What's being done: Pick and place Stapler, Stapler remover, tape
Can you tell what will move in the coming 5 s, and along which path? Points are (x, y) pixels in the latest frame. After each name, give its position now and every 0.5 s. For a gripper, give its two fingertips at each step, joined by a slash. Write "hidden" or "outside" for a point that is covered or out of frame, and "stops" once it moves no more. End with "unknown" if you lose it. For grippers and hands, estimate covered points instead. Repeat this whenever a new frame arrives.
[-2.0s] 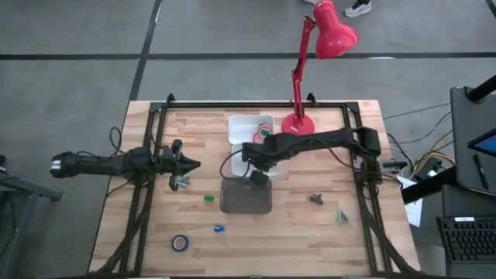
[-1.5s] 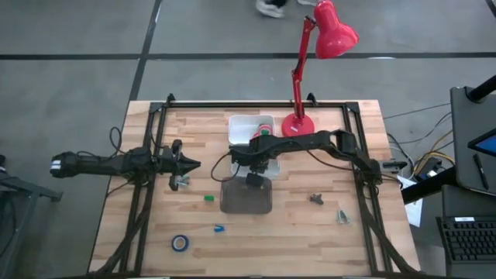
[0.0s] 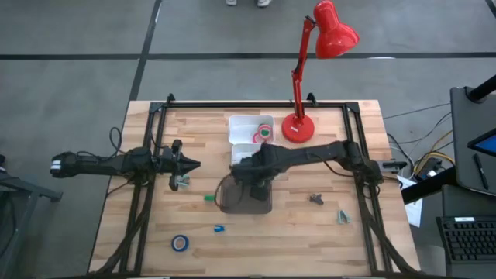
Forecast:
dark staple remover: (316, 199) (316, 199) hidden hidden hidden hidden hidden hidden (293, 194) (284, 180) (276, 173)
robot's right gripper: (261, 176)/(263, 170) (272, 198)/(273, 193) (299, 197)/(302, 193) (309, 206)/(313, 201) (314, 206)/(321, 200) (316, 203)/(321, 198) (316, 200)/(318, 198) (313, 196)/(313, 196) (299, 192)/(299, 192) (289, 177)/(289, 177) (281, 169)/(281, 169)

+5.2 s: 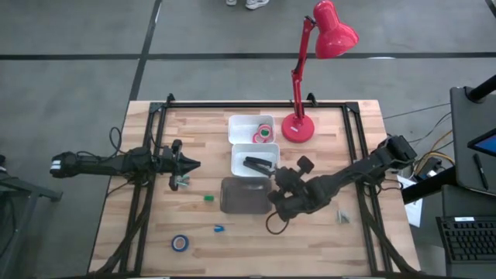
dark staple remover: (274, 171) (258, 188) (257, 192) (257, 196) stops
robot's right gripper: (278, 170)/(278, 170) (260, 185)/(260, 185) (259, 191)/(259, 191) (258, 192)/(258, 192) (257, 202)/(259, 198) (302, 229)/(304, 227) (332, 230)/(335, 228) (340, 222)/(343, 220) (337, 222)/(342, 220) (338, 222)/(339, 222) (322, 223)/(322, 223)

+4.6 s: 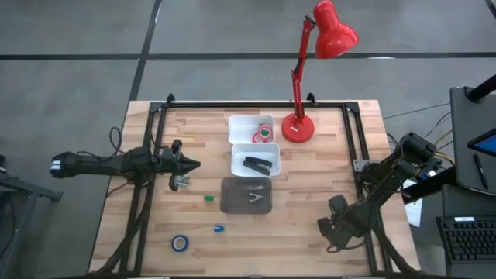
pale green staple remover: hidden (298, 212) (275, 209) (253, 200) (247, 193) (246, 190) stops
robot's right gripper: (338, 222)/(339, 222) (314, 221)/(314, 221) (275, 213)/(275, 213) (253, 205)/(253, 205) (253, 196)/(253, 196) (257, 195)/(259, 191) (262, 182)/(262, 182) (282, 164)/(282, 164) (300, 172)/(300, 172) (311, 169)/(311, 169) (311, 170)/(311, 170)

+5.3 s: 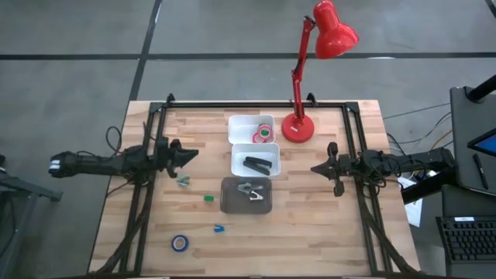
teal staple remover: (183, 181) (183, 181) (183, 181) (183, 181) hidden hidden hidden (202, 185) (218, 190) (235, 195) (238, 197)
robot's left gripper: (198, 151)/(198, 152) (204, 159)/(203, 162) (190, 168)/(191, 176) (185, 171)/(187, 178) (186, 170)/(188, 177) (190, 173)/(191, 179) (194, 180)/(194, 180) (202, 180)/(202, 180) (214, 182)/(214, 182) (233, 188)/(233, 188) (239, 193)/(239, 194)

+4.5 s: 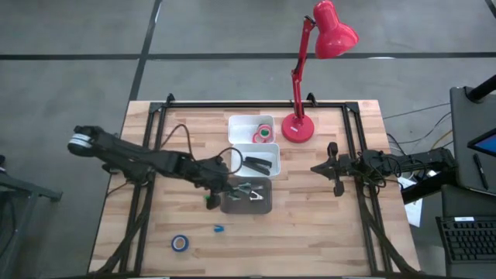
green mini stapler: (208, 198) (208, 198) (208, 198) (208, 198) (208, 198) hidden hidden hidden hidden hidden (229, 165)
robot's left gripper: (233, 188)/(233, 188) (239, 193)/(239, 194) (239, 192)/(239, 197) (209, 195)/(208, 202) (205, 195)/(205, 202) (207, 193)/(207, 201) (211, 195)/(211, 202) (211, 195)/(211, 203) (211, 197)/(211, 200) (208, 186)/(208, 190) (226, 161)/(227, 166)

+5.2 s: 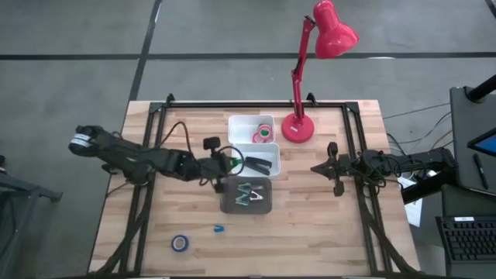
green mini stapler: (236, 162) (246, 152) (243, 155) (240, 157) stops
blue mini stapler: (219, 229) (219, 229) (219, 229) (219, 229) (219, 229) (219, 229) (219, 229) (219, 229) (219, 229) (223, 229) (234, 192)
robot's left gripper: (234, 157)/(235, 161) (244, 149)/(246, 153) (246, 154)/(247, 159) (247, 162)/(249, 167) (224, 216)/(223, 221) (217, 229)/(216, 235) (219, 225)/(219, 238) (220, 224)/(220, 236) (220, 228)/(220, 232) (222, 229)/(221, 234) (234, 192)/(234, 197)

